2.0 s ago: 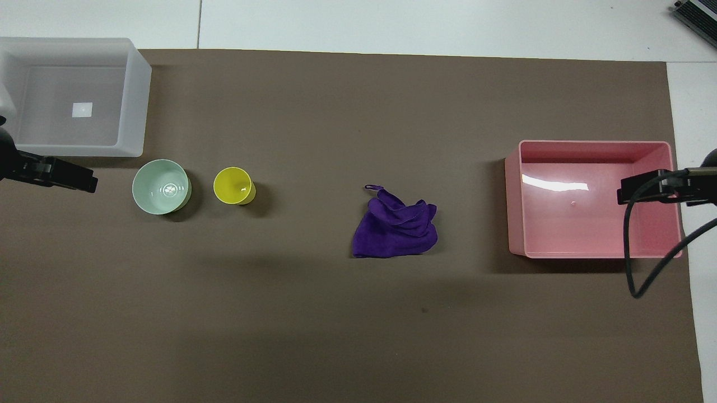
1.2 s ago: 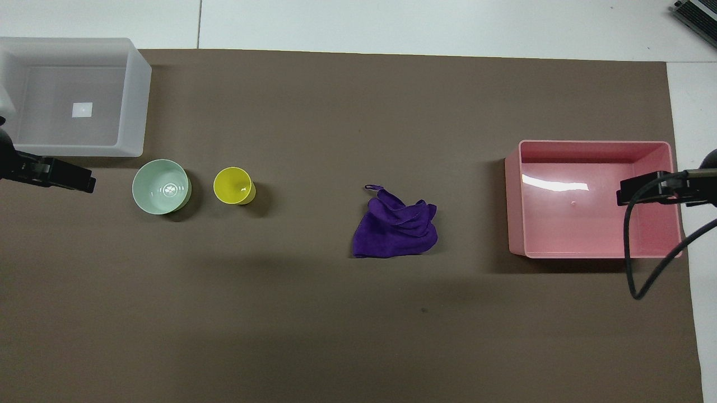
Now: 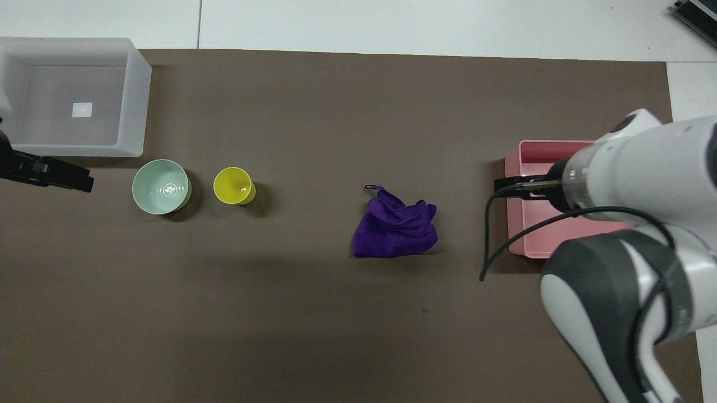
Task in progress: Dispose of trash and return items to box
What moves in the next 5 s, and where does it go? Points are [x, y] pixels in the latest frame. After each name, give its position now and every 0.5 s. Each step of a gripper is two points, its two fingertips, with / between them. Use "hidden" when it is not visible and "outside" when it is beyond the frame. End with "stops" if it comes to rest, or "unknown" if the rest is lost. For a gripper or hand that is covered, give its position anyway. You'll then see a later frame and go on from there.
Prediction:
pale green bowl: [161, 187] [161, 187] [161, 187] [161, 187] [161, 187] [161, 189] [152, 185] [120, 152] [100, 124] [77, 78] [77, 66]
purple cloth: [394, 226] [394, 226] [394, 226] [394, 226] [399, 223] [422, 212] [494, 189] [572, 184] [590, 190] [580, 208] [575, 211]
robot's left gripper: [75, 178]/[11, 171] [77, 178]/[16, 173] [91, 183]/[38, 179] [128, 191]/[84, 190] [146, 195]/[106, 195] [149, 196]/[127, 197] [124, 181]/[122, 181] [71, 130]/[69, 130] [29, 79]/[28, 79] [42, 72]/[40, 72] [56, 77]/[55, 78]
robot's right gripper: [487, 198]/[440, 200] [430, 207]/[390, 212] [427, 210]/[388, 214] [416, 212]/[394, 215] [410, 215]/[407, 215] [445, 192]/[441, 192] [529, 173]/[524, 172] [633, 171]/[628, 171] [626, 193]/[622, 193] [593, 205]/[589, 205] [584, 200]/[576, 200]

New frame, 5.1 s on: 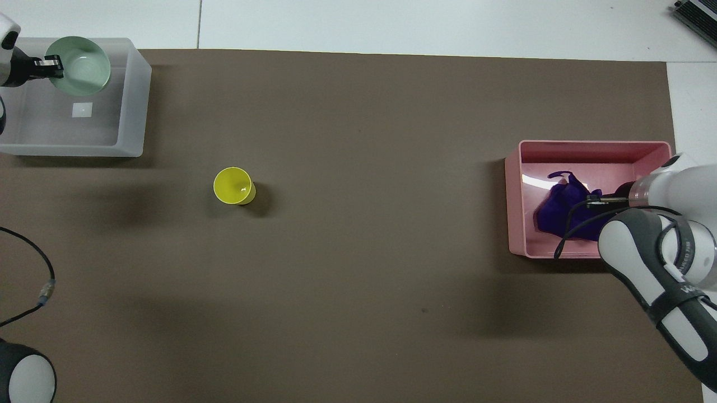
pale green bowl: [78, 66] [92, 92] [94, 95] [93, 97] hidden [93, 97] stops
yellow cup: [234, 186] [234, 186] [234, 186] [234, 186] [234, 186] [234, 186] [234, 186] [230, 184] [185, 160] [104, 117] [56, 97]
robot's left gripper: [58, 81]/[57, 82] [65, 96]/[62, 97] [68, 88]/[35, 95] [90, 88]/[42, 93] [159, 133]/[110, 130] [212, 162]/[168, 158] [226, 183]/[185, 179] [215, 185]/[206, 184] [178, 156]/[177, 156] [75, 113]/[73, 113] [12, 93]/[11, 93]
robot's right gripper: [583, 197]/[567, 196] [585, 188]/[544, 182] [612, 176]/[564, 169] [671, 177]/[614, 167] outside/[675, 181] [716, 199]/[654, 193] [695, 199]/[632, 197] [694, 203]/[632, 200] stops

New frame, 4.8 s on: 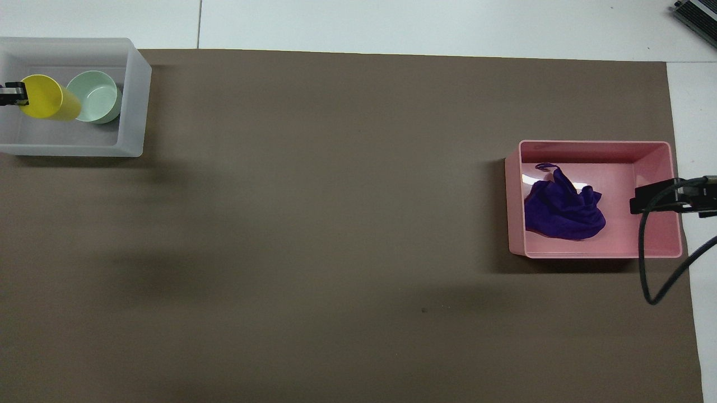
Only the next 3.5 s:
yellow cup: [50, 98] [68, 95] [88, 96] stops
robot's left gripper: [13, 96]/[12, 96] [34, 94]/[33, 94] [56, 95]/[55, 95] [68, 93]/[42, 96] [76, 94]/[28, 90] [117, 132]/[65, 118] [118, 166]/[63, 150] [98, 185]/[38, 171]

